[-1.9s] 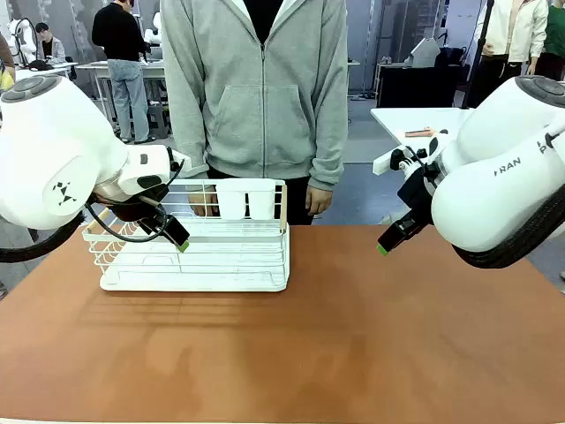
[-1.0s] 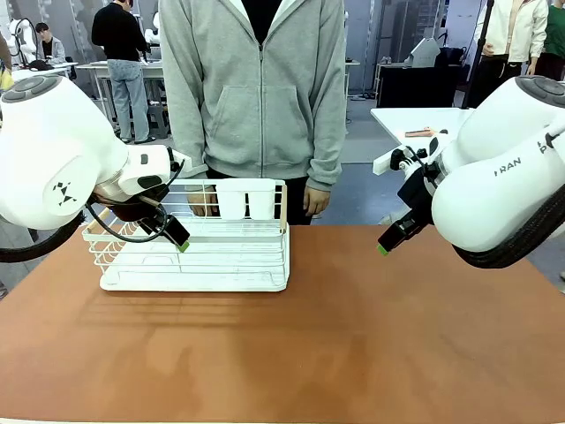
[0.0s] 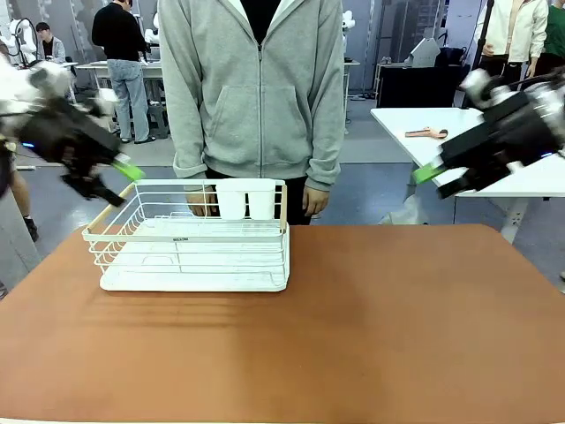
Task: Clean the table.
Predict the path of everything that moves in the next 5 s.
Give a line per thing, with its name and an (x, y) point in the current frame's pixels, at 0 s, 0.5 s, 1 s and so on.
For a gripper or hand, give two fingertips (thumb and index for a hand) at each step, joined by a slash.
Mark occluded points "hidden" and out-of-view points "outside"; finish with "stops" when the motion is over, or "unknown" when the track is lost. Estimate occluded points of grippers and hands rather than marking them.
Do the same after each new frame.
pink lint roller: (427, 133) (427, 133) (427, 133) (427, 133) (427, 133) (427, 133) (427, 133) (427, 133) (435, 112) (351, 122) (296, 132)
hand on the left: (214, 210)/(208, 217) (213, 210)/(207, 217) (212, 210)/(206, 217) (210, 210)/(204, 217) (223, 210)/(218, 218) (262, 203)/(256, 212) (334, 195)/(327, 201) (338, 197)/(330, 204) (354, 174)/(349, 181) (331, 133)/(329, 143) (293, 131)/(289, 139)
hand on the right: (304, 208)/(307, 216) (303, 208)/(306, 216) (302, 208)/(305, 216) (300, 207)/(304, 214) (311, 190)/(314, 196) (351, 168)/(355, 173) (418, 127)/(426, 126) (411, 133)/(419, 134) (420, 111)/(428, 114) (353, 110)/(361, 117) (299, 128)/(305, 137)
robot's left gripper: (146, 185)/(130, 207) (17, 131)/(31, 181) outside stops
robot's right gripper: (435, 197)/(414, 182) (521, 194)/(524, 153) (562, 204)/outside stops

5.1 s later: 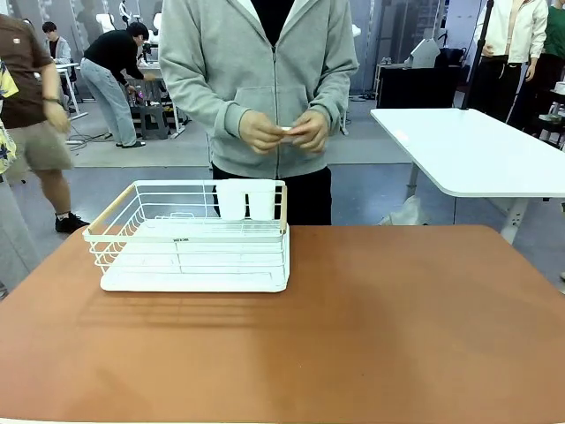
pink lint roller: (287, 133) (319, 147) (388, 155) (397, 159) (406, 163) (404, 165) (403, 166) (405, 167) stops
hand on the left: (285, 132)/(280, 140) (262, 159)/(266, 167) (221, 201)/(218, 208) (229, 203)/(225, 211) (237, 205)/(232, 213) (233, 207)/(227, 216) (228, 208)/(223, 216) (226, 208)/(221, 216) stops
hand on the right: (290, 132)/(295, 141) (324, 141)/(324, 152) (391, 148)/(388, 161) (399, 151)/(396, 164) (407, 154)/(404, 168) (405, 157)/(400, 170) (403, 158)/(399, 172) (404, 159)/(401, 173) (406, 159)/(403, 173) stops
robot's right gripper: (563, 207)/outside (563, 207)/outside (563, 207)/outside (563, 207)/outside (554, 206)/(556, 160) (481, 178)/(468, 133) (456, 180)/(442, 137) (442, 179)/(431, 135) (436, 181)/(427, 142) (430, 172)/(425, 148) (426, 161)/(426, 159)

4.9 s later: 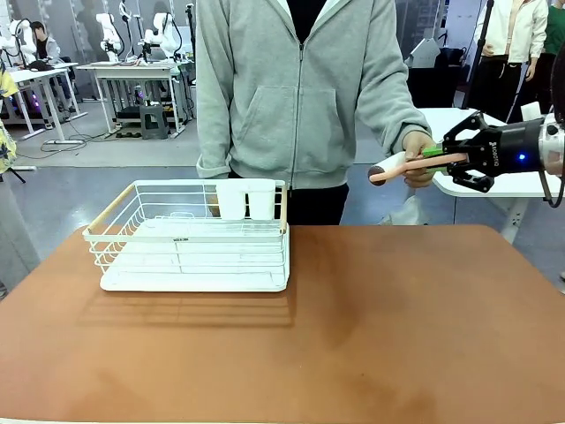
pink lint roller: (409, 166) (409, 164) (409, 164) (409, 164) (409, 164) (409, 164) (409, 164) (409, 164) (409, 164) (404, 171) (392, 187)
white wire dish rack: (192, 237) (192, 237) (192, 237) (192, 237) (192, 237) (194, 234) (218, 205) (251, 183) (279, 174) (294, 165) (289, 156)
hand on the left: (223, 208)/(219, 216) (223, 208)/(219, 217) (218, 209)/(214, 217) (197, 210)/(192, 218) (146, 209)/(139, 218) (123, 203)/(115, 216) (149, 177)/(146, 196) (182, 158)/(179, 177) (212, 150)/(205, 167) (228, 142)/(219, 158) (223, 136)/(216, 153)
hand on the right: (408, 159)/(404, 173) (402, 163)/(396, 179) (362, 205)/(360, 211) (342, 211)/(342, 219) (310, 212)/(314, 228) (283, 208)/(295, 230) (303, 184)/(314, 207) (332, 165)/(339, 185) (350, 160)/(358, 173) (358, 154)/(366, 163) (349, 148)/(358, 156)
robot's right gripper: (427, 165)/(425, 155) (428, 165)/(426, 155) (428, 165)/(426, 155) (428, 165)/(426, 155) (428, 165)/(426, 155) (428, 165)/(426, 155) (428, 165)/(426, 155) (428, 165)/(426, 155) (428, 165)/(426, 155) (428, 167)/(426, 157) (408, 184)/(402, 177)

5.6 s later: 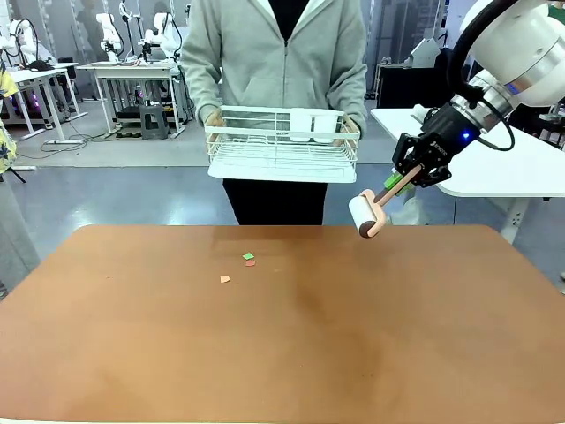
pink lint roller: (378, 206) (371, 221) (364, 238) (364, 248) (360, 252) (338, 255) (289, 260) (238, 265) (218, 261) (233, 233) (302, 222)
white wire dish rack: (283, 145) (294, 146) (300, 148) (288, 150) (280, 152) (279, 154) stops
orange paper scrap: (224, 279) (224, 279) (224, 279) (224, 279) (224, 279) (224, 279) (224, 279) (221, 277) (211, 261) (226, 233) (294, 223)
hand on the left: (217, 128)/(212, 146) (227, 129)/(222, 147) (234, 130)/(230, 147) (223, 132)/(218, 151) (213, 135)/(209, 153) (212, 136)/(207, 156) stops
hand on the right: (338, 141)/(348, 147) (349, 144)/(358, 151) (356, 146)/(365, 154) (346, 146)/(354, 153) (339, 146)/(346, 155) (336, 147)/(344, 156) (335, 148)/(343, 157) stops
robot's right gripper: (394, 193)/(387, 187) (388, 204)/(382, 199) (380, 224)/(373, 219) (380, 237)/(373, 232) (375, 242)/(369, 237) (357, 244)/(350, 239) (302, 249)/(296, 244) (253, 256)/(247, 250) (226, 257)/(219, 251) (237, 221)/(231, 215) (321, 213)/(314, 208)

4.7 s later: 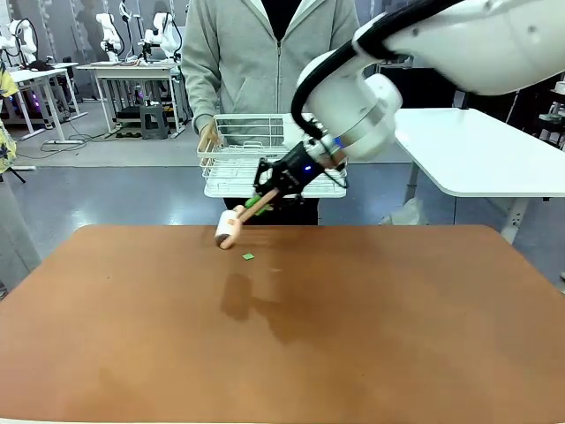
pink lint roller: (239, 222) (344, 222) (372, 221) (400, 220) (404, 220) (402, 219) (391, 221) (368, 225) (350, 225) (335, 237) (324, 240)
orange paper scrap: (231, 222) (335, 224) (363, 224) (390, 223) (394, 222) (393, 222) (383, 223) (360, 228) (343, 229) (330, 239) hidden
robot's right gripper: (259, 213)/(252, 207) (364, 209)/(356, 203) (418, 208)/(410, 204) (420, 207)/(412, 203) (420, 207)/(412, 204) (420, 207)/(412, 204) (409, 207)/(402, 204) (383, 211)/(375, 208) (362, 213)/(354, 209) (349, 225)/(342, 222) (339, 228)/(331, 225)

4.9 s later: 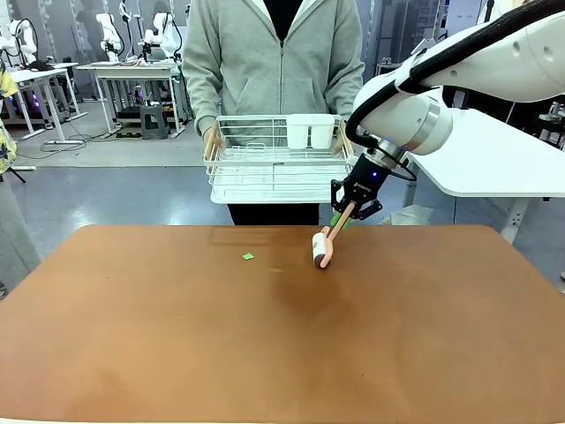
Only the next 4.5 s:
pink lint roller: (328, 239) (303, 240) (262, 241) (267, 231) (272, 221) (295, 212) (397, 217) (496, 245) stops
red paper scrap: hidden hidden hidden hidden hidden (256, 214) hidden (465, 236) stops
robot's right gripper: (343, 228)/(335, 224) (315, 230)/(308, 226) (276, 231)/(269, 227) (249, 233)/(242, 230) (254, 228)/(246, 225) (299, 194)/(290, 193) (429, 190)/(418, 191) (513, 229)/(501, 228) stops

